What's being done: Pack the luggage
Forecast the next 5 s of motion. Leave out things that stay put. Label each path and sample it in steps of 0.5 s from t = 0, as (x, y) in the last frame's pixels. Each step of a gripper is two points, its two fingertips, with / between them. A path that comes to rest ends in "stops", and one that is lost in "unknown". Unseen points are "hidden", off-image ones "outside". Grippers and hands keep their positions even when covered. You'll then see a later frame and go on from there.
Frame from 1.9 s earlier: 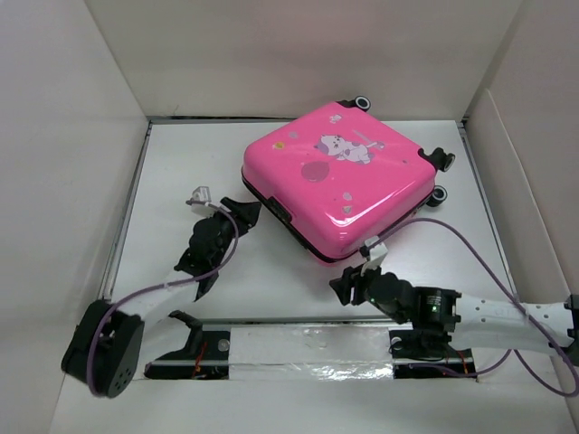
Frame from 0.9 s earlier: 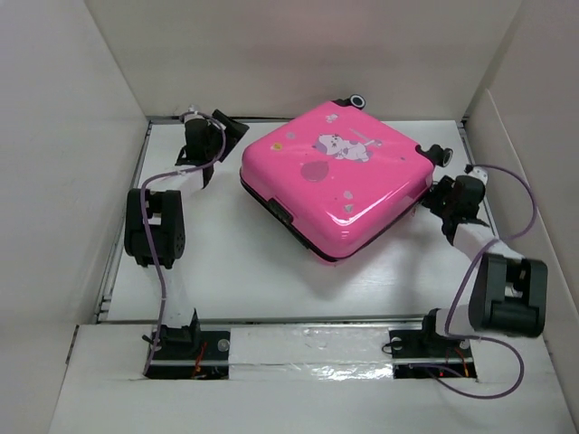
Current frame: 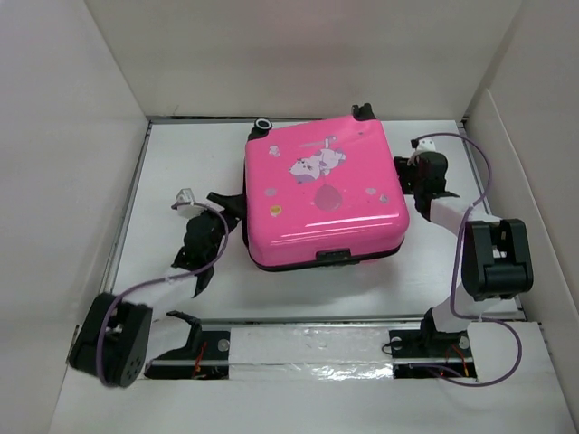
pink hard-shell suitcase: (324, 193) (308, 205) (305, 206) (304, 206) (303, 205) (301, 201) (299, 198) (292, 215) stops
robot's left gripper: (232, 207)/(243, 196) (211, 161)/(227, 144) (235, 118)/(249, 105) (261, 133)/(267, 121) (267, 131)/(270, 123) (264, 122)/(266, 114) (259, 79)/(261, 73) (231, 126)/(235, 118) (229, 120)/(233, 113) (233, 112)/(237, 104) (215, 124)/(226, 105)
robot's right gripper: (384, 179)/(400, 179) (378, 195)/(398, 195) (376, 197)/(399, 198) (376, 198)/(399, 198) (375, 198)/(399, 198) (373, 200)/(397, 200) (367, 201)/(391, 200) (365, 202)/(389, 202) (364, 202)/(388, 201) (365, 202)/(389, 201) (369, 204)/(390, 204)

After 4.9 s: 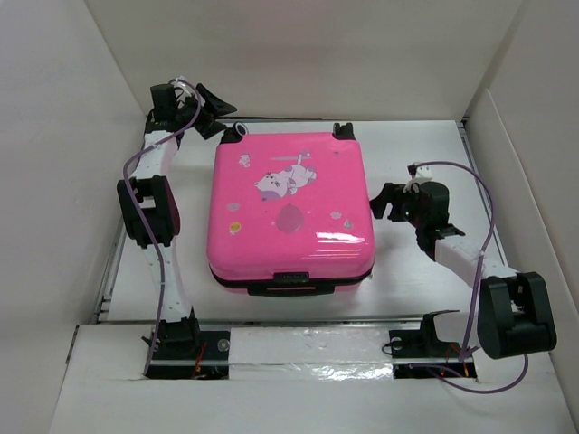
pink hard-shell suitcase: (289, 212) (289, 212) (289, 212) (293, 203) (294, 190) (292, 188) stops
robot's left gripper: (225, 123)/(233, 109) (173, 141)/(174, 139) (211, 230)/(211, 230) (228, 212)/(228, 212) (233, 186)/(233, 186) (208, 166)/(210, 156) (206, 184)/(206, 184) (230, 193)/(230, 193) (287, 133)/(287, 133) (301, 255)/(309, 256) (288, 265)/(301, 264)
robot's right gripper: (368, 202)/(390, 202) (377, 215)/(379, 215) (366, 224)/(367, 224) (360, 229)/(360, 229) (359, 200)/(360, 200) (370, 189)/(371, 190) (388, 221)/(388, 221) (366, 256)/(367, 256) (359, 256)/(366, 254) (358, 252)/(366, 249) (359, 246)/(362, 245)

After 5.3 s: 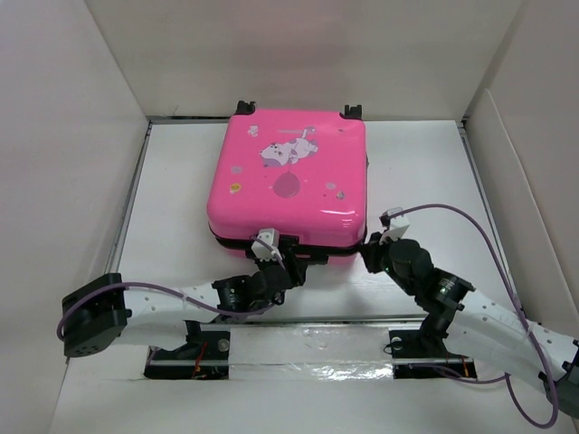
pink hard-shell suitcase: (290, 184) (289, 181) (289, 172) (288, 171) (288, 171) (288, 171) (289, 171) (305, 178) (299, 185) stops
robot's left gripper: (290, 261)/(302, 260) (295, 258)/(306, 259) (309, 252)/(319, 253) (261, 211)/(269, 209) (171, 160)/(178, 150) (189, 174)/(194, 164) (203, 188)/(208, 178) (221, 208)/(227, 201) (221, 230)/(228, 224) (220, 230)/(228, 224) (221, 224)/(229, 219)
robot's right gripper: (359, 245)/(361, 245) (353, 251)/(353, 251) (328, 251)/(328, 251) (318, 252)/(318, 252) (329, 256)/(337, 253) (383, 211)/(391, 212) (358, 187)/(365, 188) (365, 175)/(373, 175) (363, 148)/(379, 147) (386, 196)/(386, 196) (375, 238)/(384, 238)

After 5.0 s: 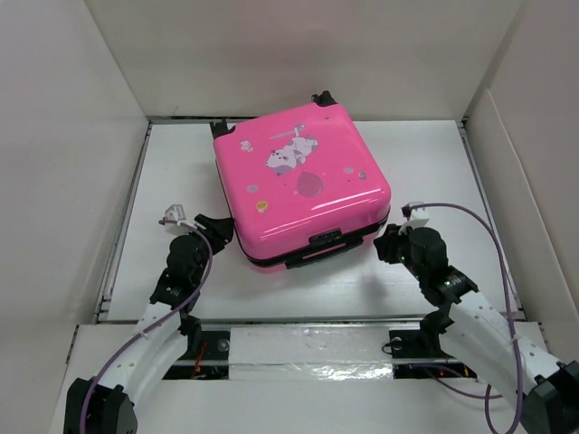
pink hard-shell suitcase: (300, 185) (301, 185) (302, 184) (306, 186) (314, 190) (325, 193) (326, 201) (327, 201) (329, 203) (325, 197) (321, 184)
robot's left gripper: (221, 224)/(229, 219) (221, 224)/(229, 219) (225, 225)/(232, 220) (231, 221)/(236, 218) (241, 222)/(245, 219) (229, 218)/(246, 208) (227, 149)/(243, 131) (240, 141)/(254, 126) (244, 136)/(250, 129) (196, 175)/(199, 166) (196, 201)/(201, 195)
robot's right gripper: (375, 238)/(384, 238) (375, 229)/(383, 228) (381, 224)/(381, 224) (351, 239)/(351, 239) (284, 278)/(284, 278) (265, 276)/(265, 276) (278, 292)/(278, 292) (282, 296)/(282, 296) (284, 295)/(284, 295) (316, 297)/(316, 297) (298, 292)/(298, 292)

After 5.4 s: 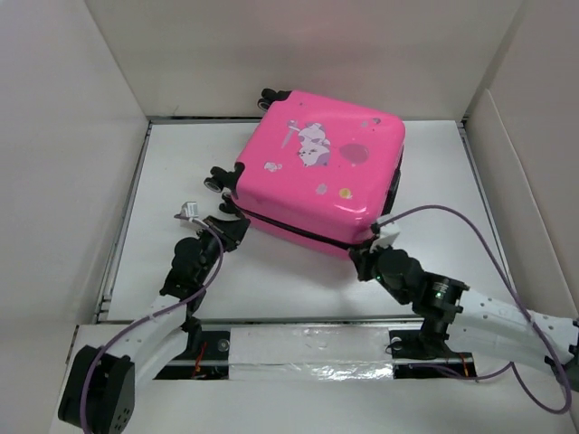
pink hard-shell suitcase: (318, 174) (317, 174) (316, 175) (316, 176) (316, 176) (316, 176) (326, 178) (349, 182) (361, 184) (380, 186) (381, 187)
robot's left gripper: (246, 219)/(246, 219) (242, 206)/(257, 197) (222, 196)/(234, 181) (221, 187)/(232, 171) (213, 185)/(223, 168) (220, 176)/(224, 165) (223, 185)/(228, 176) (269, 203)/(277, 199) (283, 222)/(293, 219) (315, 223)/(337, 227) (236, 161)/(262, 158)
robot's right gripper: (348, 252)/(348, 252) (348, 257)/(348, 257) (347, 258)/(347, 258) (347, 259)/(347, 259) (347, 261)/(347, 261) (345, 261)/(345, 261) (328, 255)/(328, 255) (294, 249)/(294, 249) (299, 256)/(299, 256) (340, 270)/(340, 270) (341, 272)/(341, 272)

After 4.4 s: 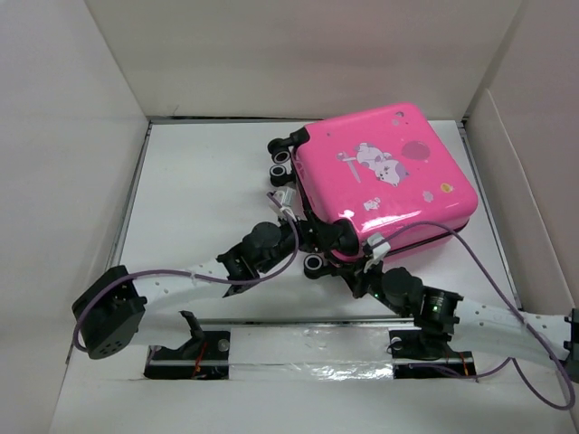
pink hard-shell suitcase: (380, 185) (381, 187) (383, 188) (383, 188) (383, 188) (383, 188) (380, 188) (350, 175) (328, 166) stops
robot's left gripper: (321, 224)/(339, 226) (241, 173)/(267, 168) (265, 131)/(293, 144) (267, 157)/(291, 174) (268, 156)/(291, 173) (277, 156)/(289, 167) (268, 170)/(283, 177) (269, 218)/(283, 219) (349, 246)/(349, 246) (370, 238)/(376, 242) (390, 216)/(394, 218)
robot's right gripper: (336, 269)/(336, 269) (340, 272)/(340, 272) (345, 274)/(345, 274) (346, 275)/(346, 275) (346, 276)/(346, 276) (345, 276)/(345, 276) (355, 274)/(355, 274) (402, 243)/(402, 243) (364, 244)/(364, 244) (365, 243)/(365, 243) (372, 240)/(372, 240)

